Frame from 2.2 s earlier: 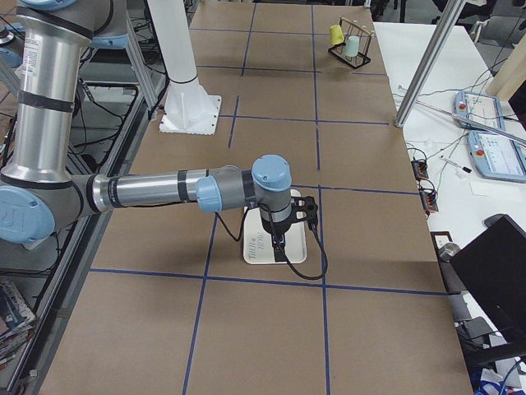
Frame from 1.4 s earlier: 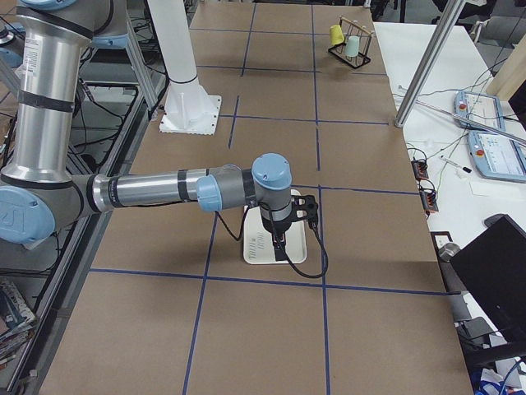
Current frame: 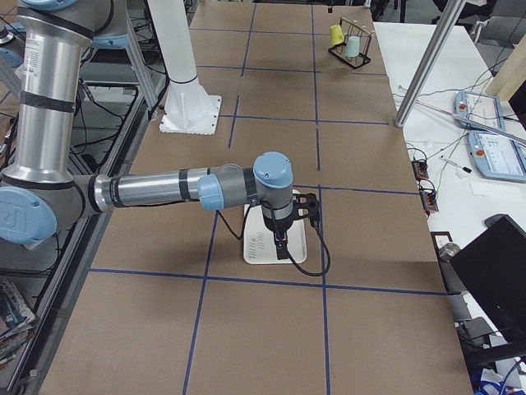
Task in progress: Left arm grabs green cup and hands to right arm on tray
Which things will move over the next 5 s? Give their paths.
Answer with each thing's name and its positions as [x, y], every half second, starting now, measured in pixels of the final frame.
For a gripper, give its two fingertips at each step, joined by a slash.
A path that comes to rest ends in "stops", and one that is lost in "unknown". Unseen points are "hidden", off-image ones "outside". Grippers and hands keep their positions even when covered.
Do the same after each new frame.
pale green cup: [352, 46] [352, 46] [352, 46] [352, 46] [352, 46] [353, 43] [355, 41] [355, 35] [351, 23] [341, 26] [327, 36]
robot's left gripper: [332, 10]/[330, 16] [351, 22]/[349, 30] [356, 33]/[356, 42] [354, 39]/[354, 48] [352, 41]/[352, 50] [351, 41]/[351, 50] [352, 42]/[352, 49] [356, 30]/[357, 36] [351, 16]/[352, 20] [342, 28]/[345, 30] [328, 42]/[333, 40]
robot's right gripper: [280, 229]/[283, 256] [280, 229]/[283, 256] [279, 229]/[282, 255] [279, 227]/[282, 254] [279, 227]/[282, 253] [279, 227]/[282, 253] [279, 227]/[282, 253] [279, 227]/[282, 253] [279, 226]/[282, 252] [289, 200]/[290, 226] [295, 158]/[296, 182]

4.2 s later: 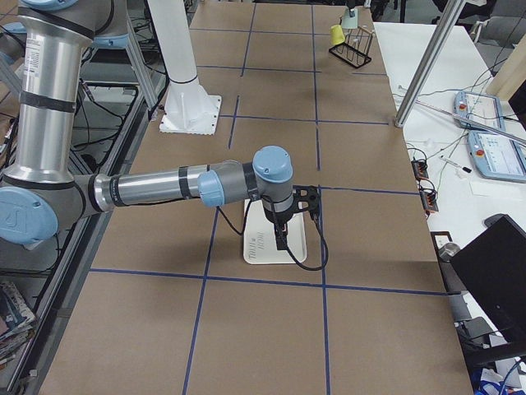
pale green cup: [349, 19] [336, 30] [322, 40] [308, 49] [294, 52] [285, 53] [280, 53] [275, 52] stops
robot's left gripper: [348, 17]/[350, 20] [339, 33]/[343, 32] [321, 45]/[327, 42] [307, 51]/[313, 45] [292, 55]/[297, 47] [277, 57]/[282, 47] [270, 58]/[276, 47] stops
robot's right gripper: [281, 220]/[283, 246] [292, 186]/[293, 212] [298, 139]/[298, 164] [293, 96]/[292, 121] [281, 70]/[281, 94] [275, 55]/[276, 79] [269, 46]/[270, 69] [266, 39]/[266, 62] [265, 36]/[266, 59] stops

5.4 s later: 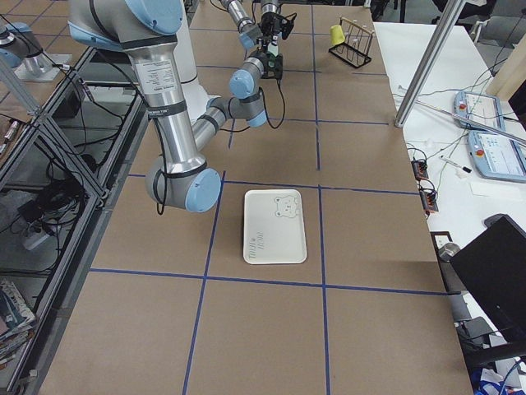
pale green cup: [272, 51] [272, 52] [272, 52] [272, 52] [272, 53] [272, 53] [273, 54] [285, 78] [299, 106] [310, 135] [313, 164]
robot's left gripper: [266, 58]/[272, 47] [265, 59]/[271, 48] [265, 59]/[271, 48] [265, 60]/[272, 49] [265, 60]/[272, 48] [265, 61]/[274, 45] [281, 64]/[291, 49] [301, 71]/[311, 61] [307, 69]/[314, 70] [309, 44]/[308, 53] [306, 13]/[302, 22]
robot's right gripper: [268, 41]/[268, 55] [268, 43]/[268, 54] [268, 43]/[268, 54] [268, 45]/[268, 53] [268, 48]/[268, 51] [269, 50]/[269, 50] [268, 50]/[268, 51] [280, 62]/[280, 63] [296, 93]/[296, 94] [311, 129]/[311, 130] [312, 157]/[312, 157]

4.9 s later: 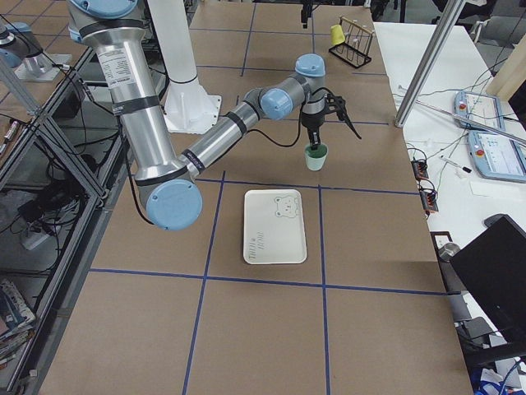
pale green cup: [316, 157] [305, 185] [295, 202] [286, 214] [278, 219] stops
robot's left gripper: [308, 20]/[304, 29] outside/[293, 3] outside stops
robot's right gripper: [313, 149]/[313, 150] [303, 177]/[303, 177] [291, 194]/[291, 195] [288, 205]/[288, 205] [279, 208]/[279, 209] [272, 212]/[272, 216] [272, 200]/[272, 216] [280, 197]/[284, 219] [261, 225]/[265, 250] [255, 230]/[257, 257] [256, 233]/[257, 260]

